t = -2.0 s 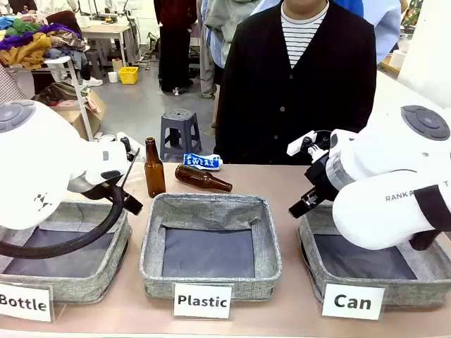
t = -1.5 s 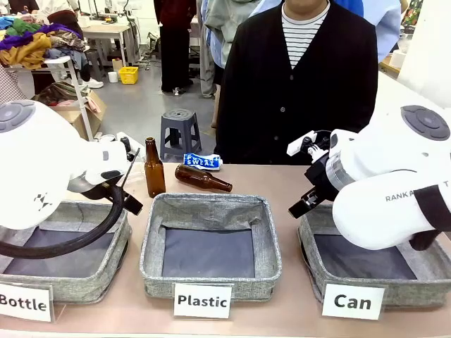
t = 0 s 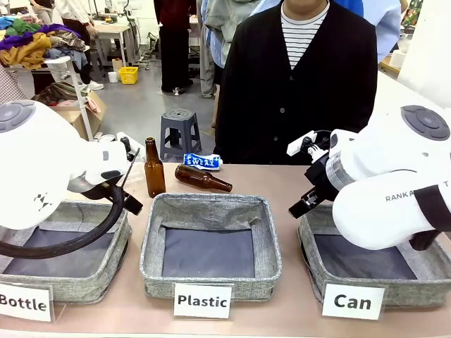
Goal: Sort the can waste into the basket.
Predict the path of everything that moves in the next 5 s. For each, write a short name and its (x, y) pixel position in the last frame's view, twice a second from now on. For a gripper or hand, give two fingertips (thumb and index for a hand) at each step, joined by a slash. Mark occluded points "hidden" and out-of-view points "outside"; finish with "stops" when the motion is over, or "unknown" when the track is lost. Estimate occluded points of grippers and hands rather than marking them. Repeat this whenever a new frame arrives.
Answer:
large clear plastic bottle: (113, 174) (113, 174) (113, 174) (113, 174) (113, 174) (113, 174) (113, 174) (113, 174) (104, 138) (134, 142) (184, 208)
hand on the left: outside outside outside outside (176, 123)/(168, 126) (165, 135)/(152, 134) (146, 156)/(127, 148) (128, 177)/(101, 162) (123, 135)/(90, 121) (161, 125)/(117, 127) (203, 179)/(158, 189)
robot's left gripper: (138, 213)/(113, 197) (156, 202)/(130, 187) (98, 167)/(90, 160) outside outside outside (12, 147)/(14, 155) (16, 138)/(8, 150) outside outside outside
robot's right gripper: (314, 196)/(290, 213) (311, 196)/(286, 210) (358, 170)/(355, 158) (434, 188)/(444, 163) (433, 203)/(442, 176) (437, 201)/(447, 173) stops

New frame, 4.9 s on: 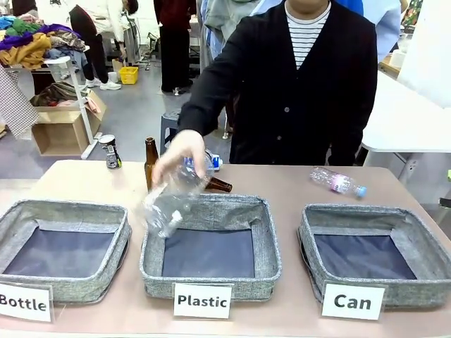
large clear plastic bottle: (176, 198) (214, 251) stops
brown glass bottle: (201, 179) (201, 179) (201, 179) (201, 179) (201, 179) (201, 179) (201, 179) (201, 179) (201, 179) (202, 177) (208, 166)
hand on the left: (202, 175)/(156, 184) (209, 193)/(167, 205) (229, 140)/(214, 150) outside outside outside (228, 162)/(219, 165) (226, 161)/(216, 166) (222, 161)/(210, 169) (219, 159)/(207, 171) (221, 154)/(211, 168)
robot's left gripper: outside outside outside outside (117, 116)/(104, 85) (160, 160)/(160, 121) (160, 151)/(158, 112) (189, 128)/(193, 94) (144, 93)/(150, 60) (13, 126)/(16, 95) (64, 123)/(68, 95)

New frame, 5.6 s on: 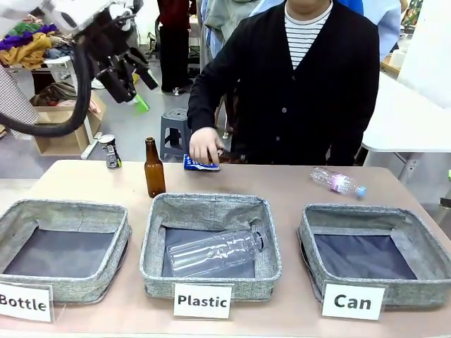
brown glass bottle: (215, 153) (189, 141) (132, 175) (89, 231) (74, 247) (58, 243) (57, 245) (65, 249) (73, 253) (76, 255) (76, 255)
hand on the left: (223, 149)/(216, 164) (199, 137)/(181, 150) (148, 180)/(116, 185) (112, 229)/(78, 225) (138, 206)/(105, 205) (216, 136)/(204, 143) outside outside outside outside outside
robot's left gripper: (146, 110)/(157, 87) (43, 106)/(51, 79) outside outside outside outside (100, 90)/(98, 62) (195, 103)/(197, 74) (219, 127)/(219, 105) (217, 129)/(215, 109) (203, 115)/(203, 96)

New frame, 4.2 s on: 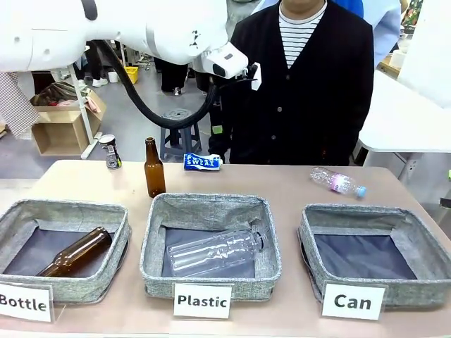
brown glass bottle: (154, 170) (154, 170) (154, 170) (154, 170) (154, 170) (147, 162) (104, 171) (57, 215) (56, 244) stops
hand on the left: outside outside outside (183, 137)/(156, 139) (171, 165)/(151, 170) (158, 173)/(140, 182) (120, 183)/(91, 182) (76, 214)/(37, 201) (69, 213)/(42, 209) (160, 140)/(146, 145) (221, 116)/(218, 126)
robot's left gripper: (220, 133)/(220, 113) (220, 133)/(219, 113) (160, 84)/(162, 66) (4, 74)/(4, 63) outside (33, 121)/(32, 112) outside outside outside outside (86, 113)/(76, 99)

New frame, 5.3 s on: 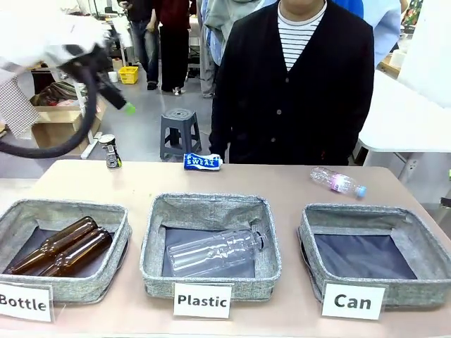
small plastic bottle with blue cap: (337, 182) (337, 182) (337, 182) (337, 182) (337, 182) (337, 182) (331, 173) (311, 162) (273, 174) (229, 202) (204, 226)
blue Pocari Sweat can: (203, 162) (203, 162) (203, 162) (203, 162) (203, 162) (203, 162) (203, 163) (204, 159) (180, 129) (139, 86) (106, 75)
hand on the right: outside outside outside outside outside (328, 173)/(325, 188) (324, 163)/(320, 176) (304, 151)/(299, 165) (262, 158)/(261, 175) (213, 178)/(218, 198) (207, 185)/(216, 203)
robot's left gripper: (137, 112)/(125, 93) (185, 125)/(178, 103) (193, 127)/(188, 106) (205, 152)/(202, 131) (201, 164)/(203, 146) (199, 173)/(201, 155) (199, 172)/(200, 168) (202, 169)/(203, 162) (192, 134)/(192, 129) (144, 83)/(144, 77) (83, 86)/(85, 79)

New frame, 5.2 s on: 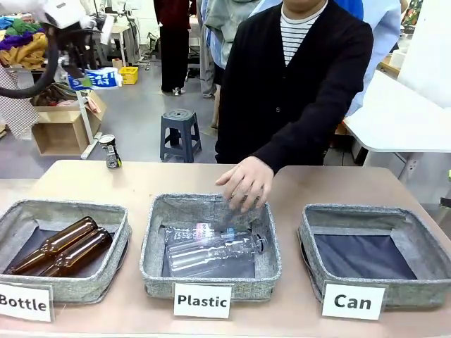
blue Pocari Sweat can: (95, 79) (104, 77) (104, 105) (112, 136) (121, 166) (241, 179) (362, 192) (396, 222) (373, 255) (358, 251) (358, 251)
hand on the right: (216, 183)/(225, 199) (288, 125)/(292, 130) (294, 154)/(290, 165) outside outside outside outside outside outside outside outside
robot's left gripper: (91, 84)/(93, 77) (99, 82)/(101, 75) (98, 110)/(102, 103) (66, 169)/(74, 159) (122, 175)/(129, 164) (281, 176)/(286, 164) (397, 206)/(397, 193) (395, 207)/(395, 192) (390, 220)/(391, 193) (382, 216)/(380, 181) (283, 165)/(273, 141)
robot's right gripper: (438, 201)/(447, 174) (438, 201)/(447, 174) (438, 201)/(447, 174) (438, 201)/(447, 174) (441, 200)/(450, 173) outside outside outside outside outside outside

